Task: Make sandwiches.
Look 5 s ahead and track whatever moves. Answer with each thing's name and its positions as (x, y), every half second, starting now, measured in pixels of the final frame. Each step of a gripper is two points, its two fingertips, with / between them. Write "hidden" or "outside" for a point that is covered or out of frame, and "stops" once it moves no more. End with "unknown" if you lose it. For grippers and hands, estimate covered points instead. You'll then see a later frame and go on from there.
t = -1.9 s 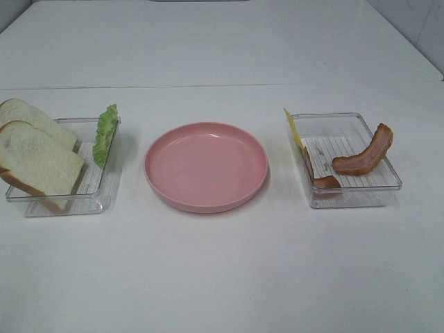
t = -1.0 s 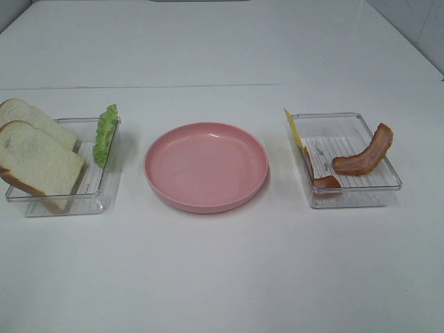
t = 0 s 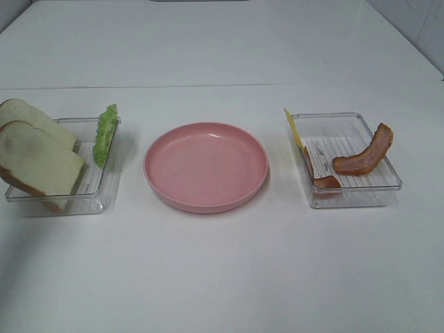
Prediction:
white bread slice: (38, 164) (38, 164) (38, 164) (41, 164) (43, 161) (43, 154) (57, 56) (116, 82) (182, 128) (219, 153) (211, 161)
left gripper: outside (12, 150)/(2, 132) (40, 157)/(29, 135) (36, 155)/(30, 139) (30, 152)/(28, 144) (31, 145)/(28, 138) (33, 44)/(29, 40) (95, 72)/(89, 71) (167, 120)/(158, 122) (204, 147)/(195, 151) (155, 148)/(181, 143)

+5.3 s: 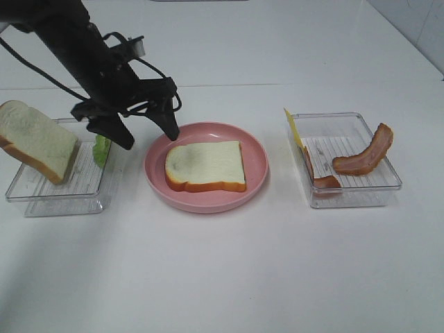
green lettuce leaf: (105, 135) (105, 135) (105, 135) (104, 135) (101, 136) (107, 116) (149, 91) (216, 125) (231, 144) (212, 157) (208, 156)
left gripper: (129, 148)/(174, 139) (80, 99)/(132, 100) (92, 102)/(139, 107) (90, 122)/(129, 129) (105, 126)/(110, 126) (110, 105)/(114, 104) (149, 76)/(153, 76) (216, 111)/(220, 109) (224, 131)/(228, 129) (197, 145)/(201, 143) (184, 129)/(199, 130)

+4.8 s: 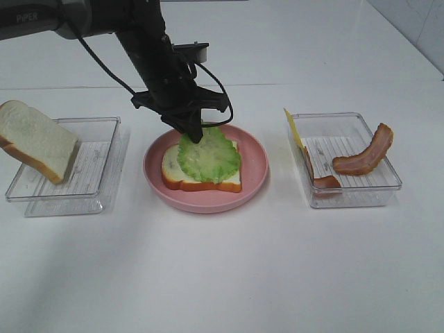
left gripper: (195, 143)/(199, 142) (167, 107)/(200, 113) (134, 73)/(191, 83) (65, 48)/(127, 51) outside outside outside outside outside outside outside
right gripper: outside outside outside outside outside outside outside outside outside (407, 122)/(443, 126) (379, 114)/(427, 116)

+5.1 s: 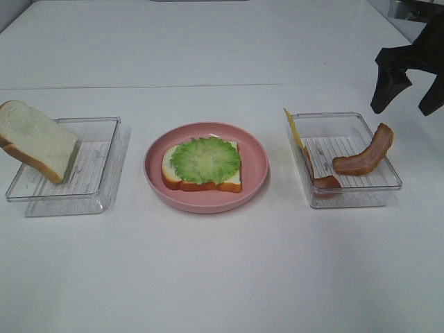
brown bacon strip: (367, 155) (367, 155) (370, 155) (383, 128) (288, 92) (195, 103) (166, 123) (193, 146) (198, 153) (203, 155) (203, 155)
right gripper: (375, 112)/(425, 114) (363, 147)/(403, 149) (381, 142)/(385, 143) (383, 111)/(387, 112) (289, 74)/(293, 76) (195, 85)/(198, 88) (166, 107)/(169, 111) (203, 130)/(207, 133) (207, 129)/(229, 134) (222, 113)/(269, 117) (272, 130)/(325, 125)

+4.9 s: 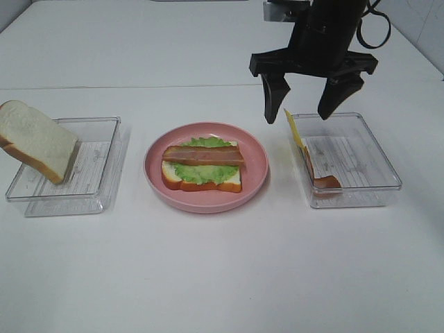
reddish bacon strip: (318, 177) (318, 177) (318, 177) (318, 177) (319, 177) (305, 154) (261, 125) (194, 128) (164, 137) (186, 146) (193, 149)
right gripper: (270, 123)/(323, 119) (283, 166)/(334, 160) (292, 170)/(330, 167) (301, 169)/(318, 167) (306, 169)/(311, 167) (298, 141)/(303, 141) (260, 107)/(264, 109) (192, 110)/(195, 112) (169, 121)/(172, 124) (206, 140)/(209, 142) (219, 148)/(231, 149)

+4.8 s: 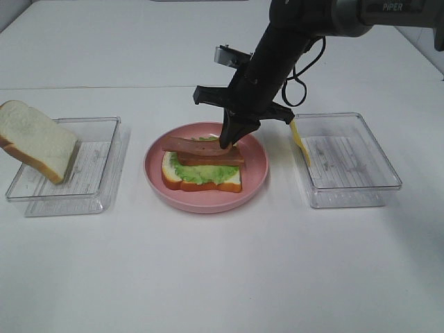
reddish bacon strip: (197, 146) (187, 154) (184, 157) stops
yellow cheese slice: (297, 136) (297, 136) (297, 136) (297, 136) (297, 136) (299, 136) (300, 135) (299, 124) (273, 87) (211, 77) (179, 107)
right gripper: (222, 148)/(226, 148) (214, 147)/(238, 150) (216, 128)/(256, 131) (236, 108)/(285, 108) (273, 109)/(317, 105) (283, 118)/(311, 115) (292, 128)/(305, 126) (297, 121)/(301, 120) (272, 82)/(276, 83) (213, 69)/(216, 73) (181, 99)/(183, 103)

